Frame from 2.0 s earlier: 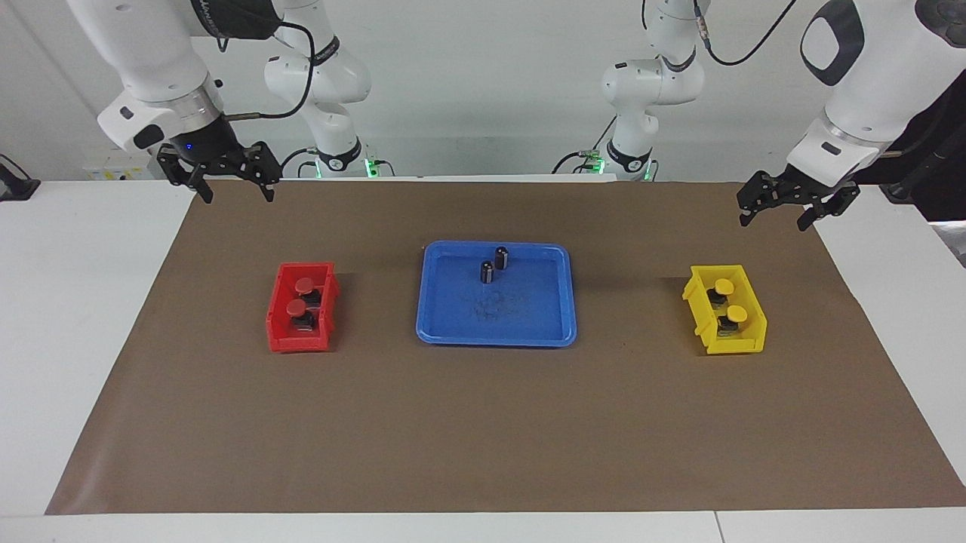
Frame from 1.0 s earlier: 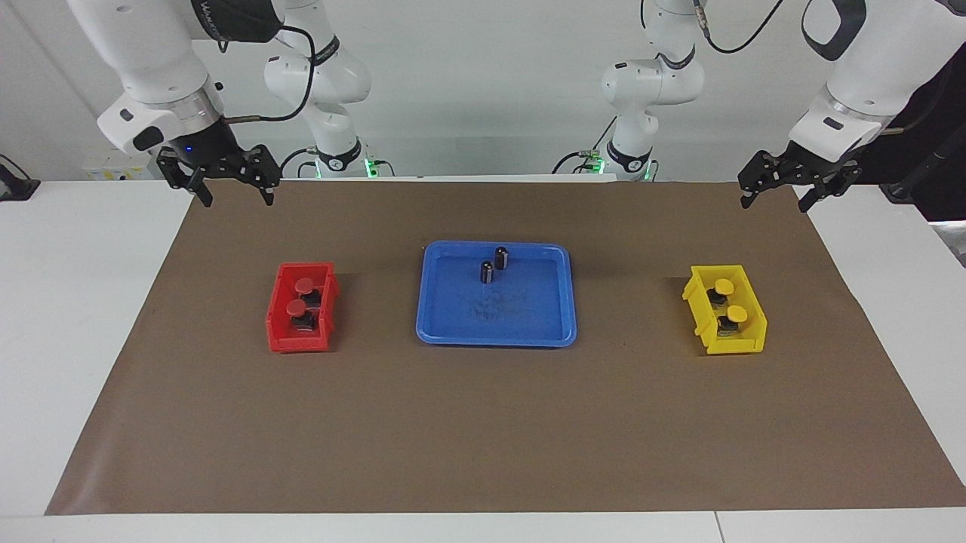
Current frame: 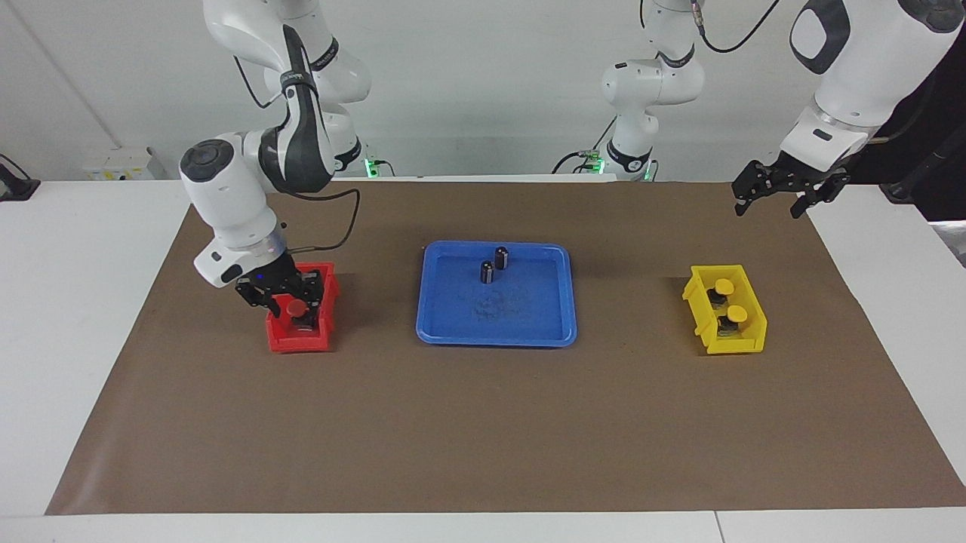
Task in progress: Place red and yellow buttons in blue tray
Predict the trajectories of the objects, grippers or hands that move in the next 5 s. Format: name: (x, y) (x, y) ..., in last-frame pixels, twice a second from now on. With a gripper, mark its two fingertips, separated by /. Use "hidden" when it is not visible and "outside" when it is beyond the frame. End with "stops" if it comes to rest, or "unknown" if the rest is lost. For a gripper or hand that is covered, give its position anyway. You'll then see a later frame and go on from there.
red push button: (300, 315) (300, 315) (300, 315) (297, 309) (338, 296) (463, 300) (488, 304) stops
yellow push button: (732, 320) (732, 320) (732, 320) (732, 320) (732, 320) (732, 320) (732, 320) (732, 320) (691, 314) (600, 301) (531, 295)
robot's left gripper: (742, 212)/(794, 214) (741, 213)/(793, 214) (742, 214)/(793, 215) (746, 216)/(798, 217) (741, 294)/(786, 294) (734, 329)/(763, 329) (730, 324)/(757, 324) (729, 320)/(751, 320) (746, 305)/(766, 304) (581, 296)/(600, 292) (516, 296)/(533, 292)
robot's right gripper: (279, 315)/(313, 312) (283, 316)/(314, 315) (281, 316)/(309, 315) (288, 313)/(307, 312) (302, 298)/(324, 297) (462, 302)/(482, 302) (479, 306)/(497, 307) (466, 306)/(498, 308) (333, 300)/(376, 301) (267, 287)/(304, 284) (286, 294)/(319, 290)

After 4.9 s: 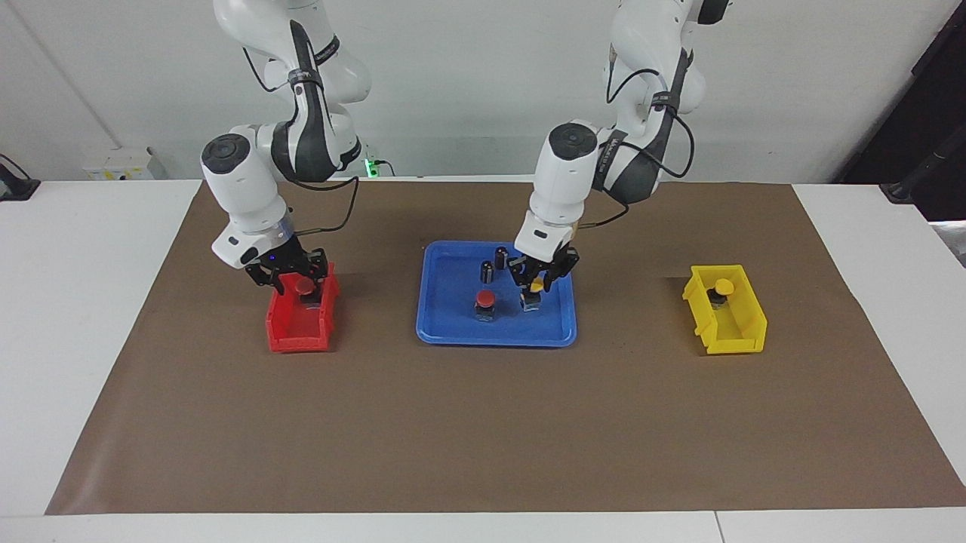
red push button: (308, 293) (308, 293) (316, 291) (354, 283) (419, 296) (439, 300) stops
yellow push button: (720, 293) (720, 293) (720, 293) (720, 293) (720, 293) (720, 293) (733, 281) (681, 260) (539, 281) (554, 298) (554, 299)
robot's left gripper: (522, 295)/(539, 291) (515, 303)/(539, 297) (616, 282)/(661, 276) (716, 296)/(753, 291) (718, 294)/(741, 291) (713, 289)/(735, 287) (727, 285)/(745, 283) (702, 248)/(722, 245) (531, 279)/(549, 275) (546, 296)/(562, 291) (545, 298)/(565, 292)
robot's right gripper: (284, 293)/(318, 289) (292, 293)/(320, 290) (293, 287)/(310, 285) (334, 280)/(353, 279) (417, 298)/(435, 297) (433, 302)/(449, 301) (432, 302)/(451, 301) (361, 287)/(408, 290) (212, 205)/(266, 209) (221, 202)/(277, 203) (231, 209)/(286, 209)

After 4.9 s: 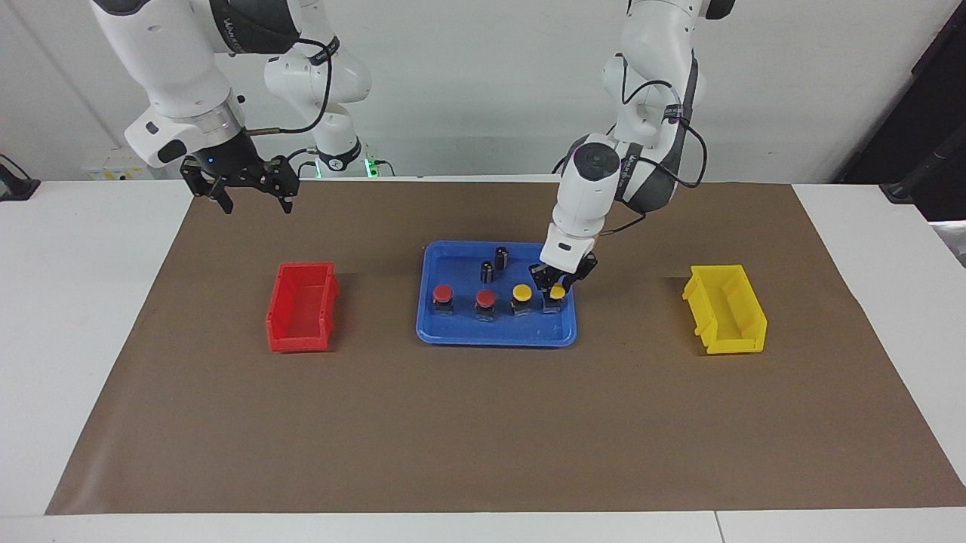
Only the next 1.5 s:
robot's left gripper: (546, 297)/(563, 292) (546, 281)/(586, 270) (665, 246)/(712, 240) (733, 212)/(783, 213)

